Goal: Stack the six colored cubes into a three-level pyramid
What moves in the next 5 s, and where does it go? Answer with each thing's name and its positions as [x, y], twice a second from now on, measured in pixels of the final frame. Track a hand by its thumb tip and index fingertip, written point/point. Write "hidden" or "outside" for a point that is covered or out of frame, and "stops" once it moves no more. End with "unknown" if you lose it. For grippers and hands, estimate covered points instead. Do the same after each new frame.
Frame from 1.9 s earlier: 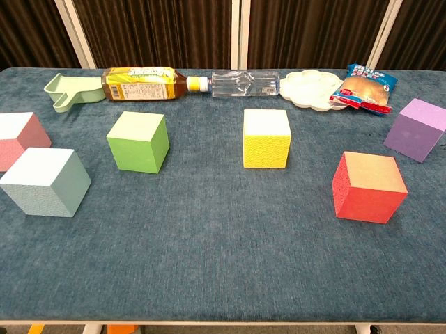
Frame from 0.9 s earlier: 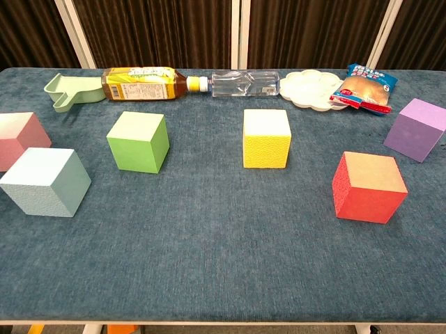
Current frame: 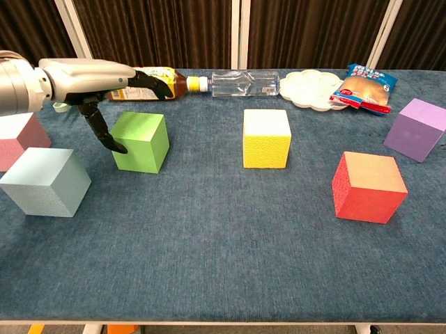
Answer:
green cube: [139, 142] [141, 141] [170, 128] [176, 133] stops
yellow cube: [266, 138] [266, 138] [266, 138] [266, 138] [266, 138] [266, 138] [266, 138] [266, 138] [266, 139] [251, 138] [239, 137]
left robot hand: [127, 152]/[165, 99] [133, 156]/[167, 112] [164, 142]/[186, 98] [170, 148]/[196, 104] [171, 152]/[204, 96] [103, 123]/[137, 55] [81, 124]/[116, 52] [80, 127]/[115, 55] [82, 130]/[117, 58] [83, 127]/[117, 56] [92, 126]/[126, 57]
right robot hand: outside outside outside outside outside [435, 120]/[403, 24] [351, 127]/[324, 46] [296, 138]/[277, 67] [273, 146]/[259, 82] [254, 145]/[243, 83] [255, 133]/[249, 74]

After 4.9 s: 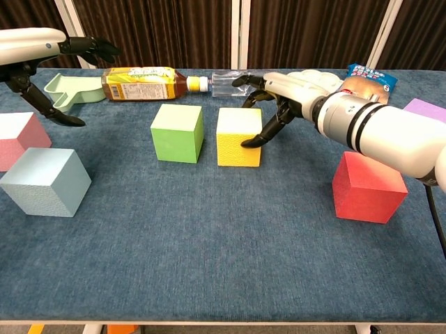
green cube: [178, 133] [178, 133] [178, 133] [180, 133] [189, 133] [195, 134] [199, 135] stops
left robot hand: [85, 125]/[119, 54] [122, 131]/[155, 72] [156, 141]/[188, 90] [180, 149]/[206, 105] [193, 145]/[213, 110] [200, 146]/[221, 109] [204, 148]/[226, 109] [206, 151]/[229, 109] [205, 154]/[234, 104] [126, 106]/[153, 52] [26, 127]/[53, 69]
right robot hand: [241, 145]/[232, 84] [310, 87]/[318, 32] [363, 56]/[382, 2] [383, 63]/[397, 5] [388, 67]/[394, 7] [390, 66]/[397, 6] [391, 66]/[398, 6] [392, 66]/[399, 7] [393, 64]/[402, 5] [410, 57]/[423, 1] [434, 52]/[443, 0]

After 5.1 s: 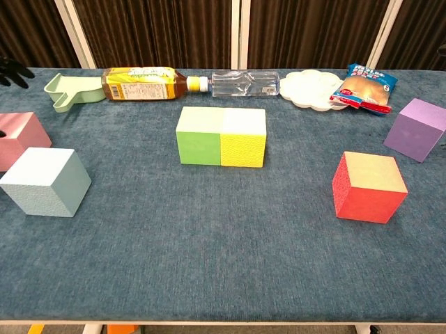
pink cube: [15, 142] [15, 142] [15, 142] [66, 112] [120, 112] [148, 123] [155, 129] [160, 131] [162, 133] stops
left robot hand: [6, 135]/[33, 77] [0, 150]/[30, 98] [1, 154]/[30, 110] [57, 123]/[81, 79] [115, 121]/[137, 83] [146, 131]/[168, 95] [155, 138]/[174, 100] [161, 141]/[180, 103] [164, 142]/[183, 104] [166, 143]/[186, 99] [166, 146]/[191, 93]

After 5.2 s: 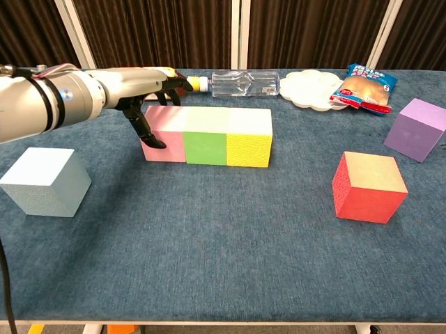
light blue cube: [47, 182] [47, 182] [47, 182] [47, 182] [49, 179] [57, 159] [89, 83] [143, 79] [169, 89] [174, 94] [178, 97]
left robot hand: [166, 147]/[192, 90] [122, 123]/[150, 64] [39, 130]/[78, 69] [10, 187]/[61, 120] [29, 197]/[72, 136] [48, 178]/[78, 123] [81, 100]/[106, 44] [137, 93]/[161, 44] [165, 102]/[189, 57] [170, 106]/[194, 61] [175, 110]/[198, 64]

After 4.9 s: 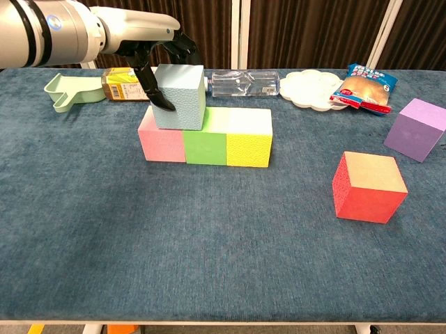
red cube: [368, 187] [368, 187] [368, 187] [368, 187] [368, 187] [368, 187] [368, 188] [369, 159] [324, 89] [260, 83] [238, 89]
left robot hand: [175, 109]/[198, 64] [175, 111]/[198, 66] [174, 116]/[203, 71] [163, 108]/[197, 51] [105, 73]/[129, 10] [38, 76]/[58, 9] [28, 77]/[50, 12] [13, 71]/[34, 5] outside outside outside
right robot hand: outside outside outside outside outside [416, 197]/[394, 113] [392, 202]/[369, 120] [383, 174]/[362, 90] [337, 96]/[315, 19] [269, 86]/[251, 20] [244, 93]/[233, 29]

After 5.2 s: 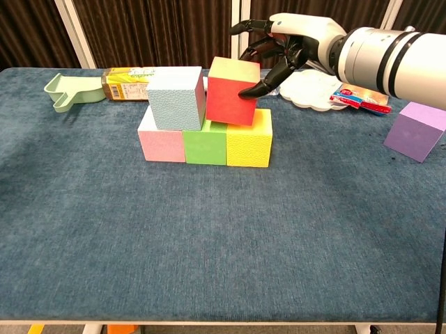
red cube: [233, 91] [225, 98] stops
right robot hand: [238, 95]/[231, 32] [231, 101]/[223, 40] [228, 106]/[219, 44] [232, 108]/[219, 47] [243, 107]/[229, 43] [239, 110]/[226, 46] [236, 111]/[222, 47] [273, 88]/[263, 32] [346, 48]/[340, 4] [320, 84]/[303, 22] [229, 101]/[217, 26]

